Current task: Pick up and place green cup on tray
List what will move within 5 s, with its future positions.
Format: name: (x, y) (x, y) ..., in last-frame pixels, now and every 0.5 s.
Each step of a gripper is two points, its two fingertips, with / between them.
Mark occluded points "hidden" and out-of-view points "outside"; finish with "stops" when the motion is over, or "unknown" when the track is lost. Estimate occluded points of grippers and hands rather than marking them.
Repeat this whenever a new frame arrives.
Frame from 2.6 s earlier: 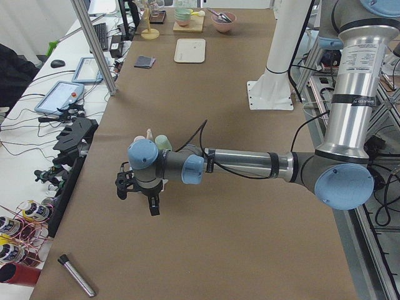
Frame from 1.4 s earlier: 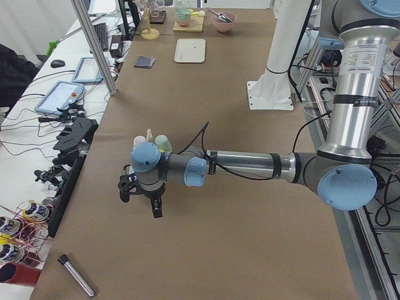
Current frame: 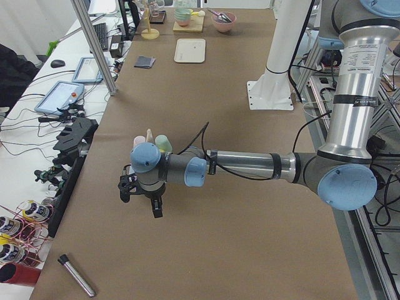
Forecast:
left gripper: (158, 217)/(157, 209) (156, 195)/(157, 187) (154, 173)/(156, 166) (160, 155)/(158, 149) (173, 141)/(161, 135) (185, 129)/(164, 123) (179, 137)/(165, 125) (174, 143)/(166, 127) (175, 146)/(169, 130) (176, 148)/(171, 133) (173, 148)/(168, 133)

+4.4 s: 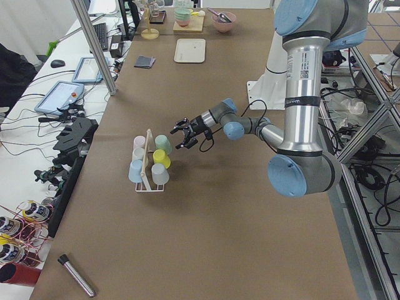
green cup: (163, 144) (163, 144) (163, 144) (163, 144) (163, 143) (162, 143) (161, 142) (160, 141) (158, 137) (158, 134) (158, 130)
cream tray: (190, 51) (190, 51) (190, 51) (190, 51) (190, 51) (190, 51) (190, 51) (190, 51) (188, 52) (185, 55) (182, 62)
left gripper: (176, 148)/(171, 133) (174, 148)/(169, 133) (171, 148)/(167, 134) (170, 150)/(165, 134) (168, 151)/(164, 135) (166, 152)/(163, 136) (164, 150)/(161, 135) (161, 148)/(160, 134) (158, 144)/(159, 130) (156, 140)/(159, 127) (157, 137)/(160, 123)
right gripper: outside outside (186, 22)/(186, 20) (185, 29)/(185, 26) (184, 35)/(184, 33) (184, 40)/(184, 38) (185, 41)/(185, 39) (185, 41)/(185, 39) (183, 41)/(183, 40) (180, 43)/(180, 41) (177, 48)/(177, 47)

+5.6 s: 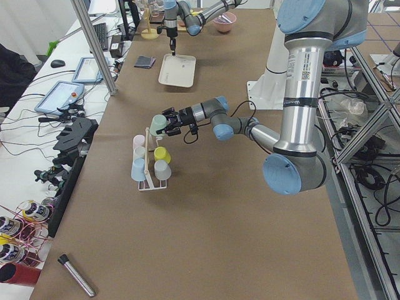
green cup: (158, 126) (159, 116) (166, 103) (173, 90) (177, 90) (181, 91) (184, 90) (183, 86) (182, 81) (181, 84) (183, 86)
cream tray: (177, 70) (177, 78) (180, 86) (184, 95) (186, 95) (187, 96) stops
left gripper: (157, 132)/(161, 119) (157, 123)/(161, 110) (163, 106)/(167, 96) (170, 88)/(174, 82) (173, 90)/(178, 84) (176, 93)/(183, 86) (178, 93)/(187, 86) (177, 89)/(186, 81) (177, 85)/(185, 77) (176, 87)/(185, 80) (178, 89)/(186, 82)
right gripper: (174, 56)/(174, 54) (173, 62)/(173, 61) (176, 70)/(176, 69) (179, 77)/(179, 76) (181, 78)/(181, 77) (183, 79)/(183, 77) (183, 78)/(183, 76) (181, 73)/(182, 71) (179, 68)/(180, 65) (176, 59)/(177, 57) (175, 47)/(176, 45)

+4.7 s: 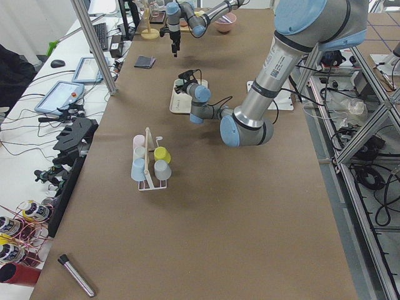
green cup: (181, 85) (184, 87) (186, 88) (187, 88) (188, 88) (191, 90) stops
left gripper: (176, 88)/(184, 81) (179, 90)/(187, 82) (181, 91)/(190, 84) (181, 91)/(191, 83) (180, 91)/(192, 83) (181, 91)/(194, 84) (182, 79)/(194, 73) (182, 64)/(194, 59) (167, 69)/(175, 63) (149, 76)/(153, 71) (138, 88)/(140, 82)
right gripper: (175, 57)/(176, 54) (176, 43)/(176, 41) (176, 31)/(176, 28) outside outside outside outside outside outside outside outside

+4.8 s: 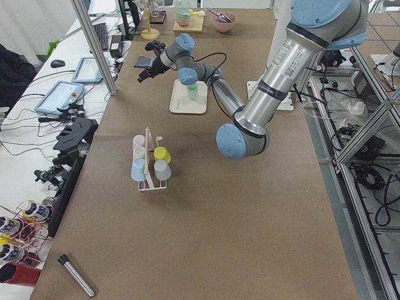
left gripper: (139, 81)/(140, 75) (137, 115)/(138, 109) (134, 163)/(136, 156) (140, 194)/(141, 187) (152, 210)/(153, 203) (165, 227)/(165, 219) (167, 230)/(167, 221) (166, 229)/(166, 221) (165, 228)/(165, 220) (168, 231)/(168, 223) (171, 234)/(171, 226)

